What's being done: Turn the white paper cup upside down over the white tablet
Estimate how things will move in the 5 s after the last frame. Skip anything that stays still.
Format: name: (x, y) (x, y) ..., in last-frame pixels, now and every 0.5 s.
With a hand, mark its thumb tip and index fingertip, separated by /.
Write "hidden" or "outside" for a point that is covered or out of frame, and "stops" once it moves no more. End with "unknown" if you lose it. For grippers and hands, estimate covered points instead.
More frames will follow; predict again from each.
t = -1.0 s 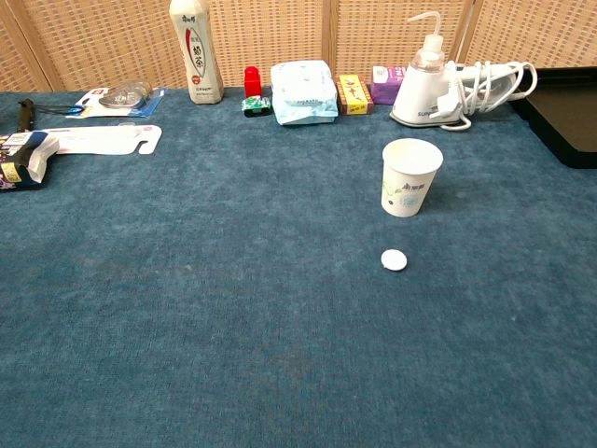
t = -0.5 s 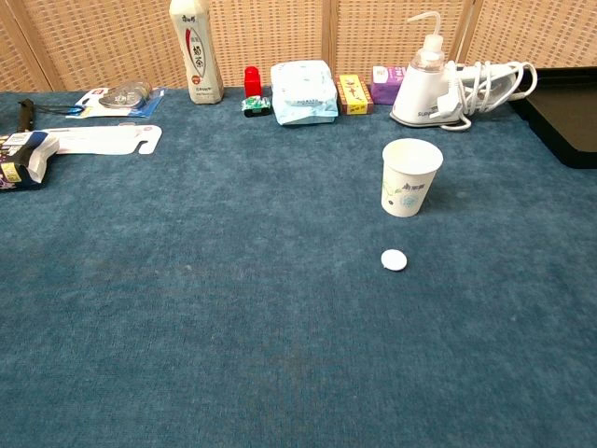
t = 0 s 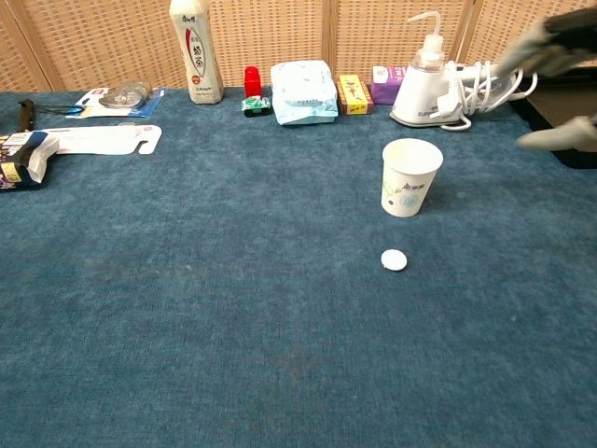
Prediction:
white paper cup: (409, 176) (409, 176) (409, 176) (409, 176) (408, 177) (402, 173) (404, 175) (417, 188) (432, 194) (438, 199) (442, 200)
five-fingered robot hand: (519, 142)/(495, 75) (431, 164)/(406, 103) (406, 171)/(384, 112) (407, 184)/(387, 128) (405, 186)/(395, 142) (402, 178)/(401, 142) (407, 177)/(414, 145) (419, 193)/(421, 158) (429, 204)/(411, 158) (426, 216)/(402, 173) (422, 217)/(407, 180)

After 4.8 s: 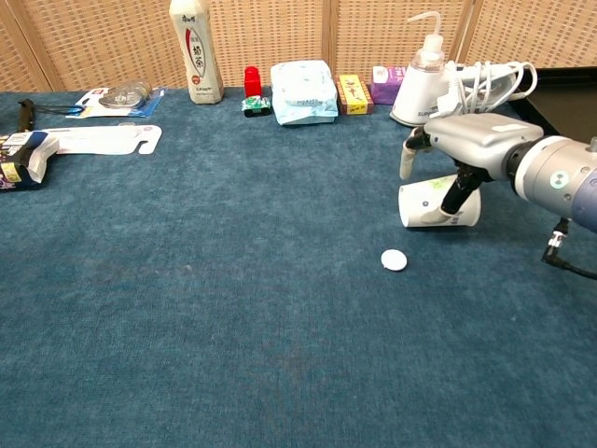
white paper cup: (441, 202) (442, 199) (427, 188) (397, 196) (379, 203) (371, 211) (381, 224) (392, 230) (403, 242) (412, 253) (412, 254)
five-fingered robot hand: (422, 218)/(404, 178) (422, 214)/(410, 182) (404, 187)/(403, 154) (378, 187)/(380, 153) (363, 193)/(367, 158) (356, 201)/(361, 167) (366, 214)/(369, 179) (377, 223)/(378, 180) (396, 216)/(391, 141) (422, 181)/(418, 114) (474, 159)/(471, 123)

